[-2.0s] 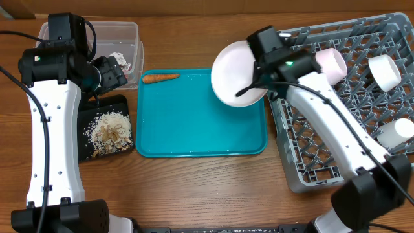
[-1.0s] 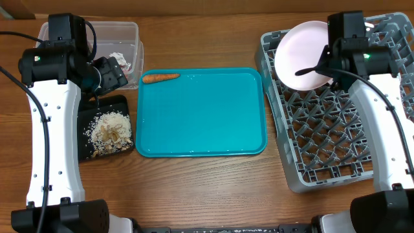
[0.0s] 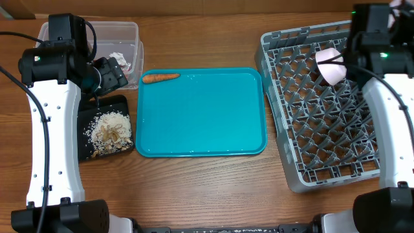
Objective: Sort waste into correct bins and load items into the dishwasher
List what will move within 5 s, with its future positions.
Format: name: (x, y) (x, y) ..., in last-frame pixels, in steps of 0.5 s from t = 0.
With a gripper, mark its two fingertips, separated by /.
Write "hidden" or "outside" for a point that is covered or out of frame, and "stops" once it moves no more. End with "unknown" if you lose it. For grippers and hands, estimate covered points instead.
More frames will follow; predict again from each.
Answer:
pink plate: (385, 30) (385, 37) (355, 48) (330, 59) (314, 67) (303, 73) (306, 73) (315, 70) hidden (317, 71) (317, 71)
robot's left gripper: (93, 97)/(121, 81) (93, 97)/(121, 81) (93, 97)/(121, 81) (93, 97)/(122, 81) (93, 97)/(122, 82) (93, 98)/(122, 82) (93, 98)/(122, 83) (93, 100)/(122, 84) (93, 100)/(122, 84) (95, 101)/(125, 85) (142, 68)/(175, 71)
robot's right gripper: outside outside (373, 61)/(373, 61) (357, 78)/(357, 78) (335, 83)/(336, 83) (295, 93)/(312, 96) (303, 90)/(322, 93) (321, 81)/(342, 88) (323, 66)/(351, 76) (359, 77)/(391, 96) (362, 86)/(393, 106)

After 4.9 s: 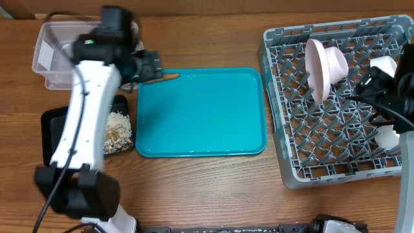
orange carrot: (160, 78) (160, 78) hidden hidden hidden hidden hidden (163, 83) (165, 94) (153, 101) (108, 103)
robot's left gripper: (132, 77)/(163, 71) (147, 69)/(174, 81) (151, 74)/(173, 89) (153, 78)/(172, 90) (154, 84)/(174, 96) (155, 75)/(178, 89) (161, 80)/(173, 87) (166, 86)/(172, 90) (166, 99)/(169, 100) (157, 98)/(160, 99) (105, 103)/(109, 101)

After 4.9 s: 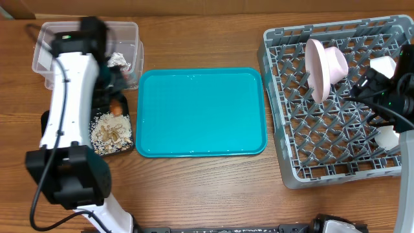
orange carrot: (113, 101) (78, 116) (74, 129) (76, 138) (76, 140) hidden hidden (76, 140) stops
robot's left gripper: (113, 101)/(116, 99) (77, 116)/(80, 113) (72, 133)/(75, 131) (74, 141)/(78, 137) (68, 148)/(83, 134) (107, 113)/(139, 105) (108, 124)/(143, 118) (102, 147)/(140, 144) (104, 153)/(142, 151) stops
robot's right gripper: (360, 87)/(391, 107) (360, 87)/(391, 107) (360, 87)/(391, 107) (360, 87)/(391, 107) (358, 83)/(391, 104) (288, 80)/(321, 80) (298, 89)/(333, 92) (304, 131)/(340, 132) (302, 142)/(338, 143) (305, 132)/(342, 132) (307, 129)/(346, 124)

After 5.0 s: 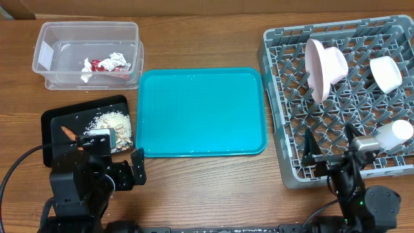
robot's left gripper: (104, 154)/(142, 151) (104, 154)/(142, 151) (104, 154)/(142, 151) (104, 154)/(142, 151) (94, 146)/(134, 143) (112, 137)/(148, 139) (118, 135)/(153, 140) stops
robot's right gripper: (307, 129)/(346, 124) (294, 133)/(330, 125) (290, 136)/(325, 127) stops

